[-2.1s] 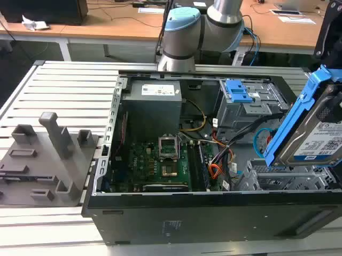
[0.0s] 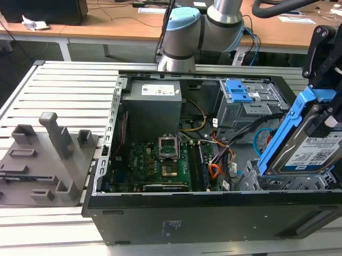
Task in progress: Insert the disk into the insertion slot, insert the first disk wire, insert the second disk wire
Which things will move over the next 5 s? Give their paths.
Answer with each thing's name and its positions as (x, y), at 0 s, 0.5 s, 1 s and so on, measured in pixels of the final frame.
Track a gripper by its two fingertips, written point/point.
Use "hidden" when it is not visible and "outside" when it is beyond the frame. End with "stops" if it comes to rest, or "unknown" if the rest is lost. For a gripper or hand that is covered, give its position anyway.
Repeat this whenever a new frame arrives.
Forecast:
hard disk in blue caddy: (315, 134) (313, 137) (311, 138) (309, 136) (307, 135) (306, 133) (304, 134) (301, 138) (299, 141) (296, 146) (291, 152)
gripper: (304, 116)/(314, 131) (302, 119)/(312, 134) (299, 123)/(308, 138) (296, 121)/(306, 136) (291, 113)/(300, 126) (294, 114)/(302, 127) (293, 116)/(302, 130) (291, 120)/(299, 133) (289, 124)/(297, 137) (284, 130)/(292, 144) (282, 135)/(289, 148)

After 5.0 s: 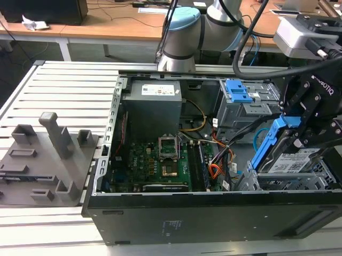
hard disk in blue caddy: (291, 152) (281, 168) (277, 176) (276, 179) stops
gripper: (282, 135)/(289, 148) (281, 135)/(289, 148) (281, 133)/(290, 150) (283, 139)/(286, 145) (285, 142)/(285, 142) (286, 141)/(286, 142) (291, 141)/(291, 141) (289, 143)/(290, 143) (288, 146)/(288, 146) (286, 149)/(287, 149) (286, 151)/(286, 151)

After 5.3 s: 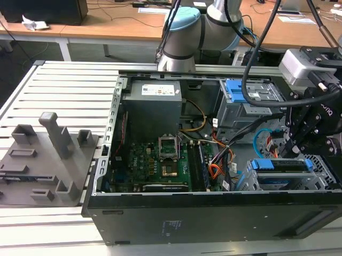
gripper: (288, 152)/(288, 153) (290, 153)/(290, 154) (290, 155)/(290, 155) (290, 155)/(290, 156) (290, 155)/(290, 156) (289, 154)/(291, 157) (287, 149)/(294, 162) (295, 148)/(302, 160) (296, 148)/(303, 160) (295, 145)/(302, 157) (291, 139)/(297, 150)

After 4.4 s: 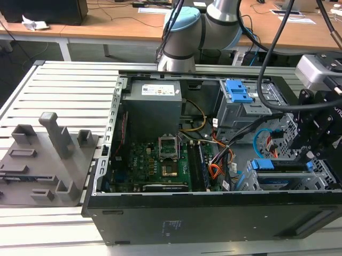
gripper: (295, 146)/(302, 158) (292, 141)/(299, 152) (287, 133)/(294, 144) (284, 128)/(290, 138) (282, 124)/(287, 133) (281, 123)/(287, 133) (280, 123)/(285, 132) (278, 124)/(284, 133) (276, 127)/(281, 137) (277, 130)/(280, 134) (278, 131)/(280, 133)

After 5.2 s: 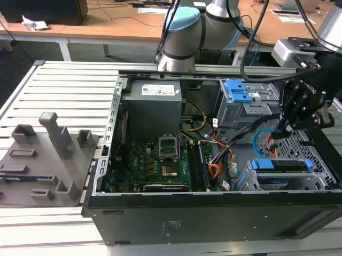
red and orange disk power wire: (273, 146) (274, 147) (277, 150) (281, 154) stops
gripper: (283, 130)/(284, 133) (285, 131)/(286, 133) (290, 140)/(292, 142) (296, 149)/(298, 152) (297, 152)/(298, 155) (296, 153)/(298, 156) (295, 153)/(297, 156) (295, 154)/(297, 157) (295, 155)/(297, 158) (295, 156)/(296, 159) (295, 152)/(299, 159)

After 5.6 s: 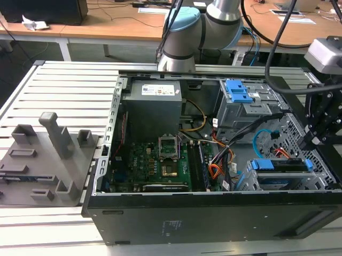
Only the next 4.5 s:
gripper: (306, 142)/(308, 145) (308, 141)/(308, 142) (304, 142)/(304, 142) (294, 142)/(294, 142) (283, 142)/(283, 143) (283, 142)/(283, 143) (283, 142)/(283, 143) (279, 137)/(286, 148) stops

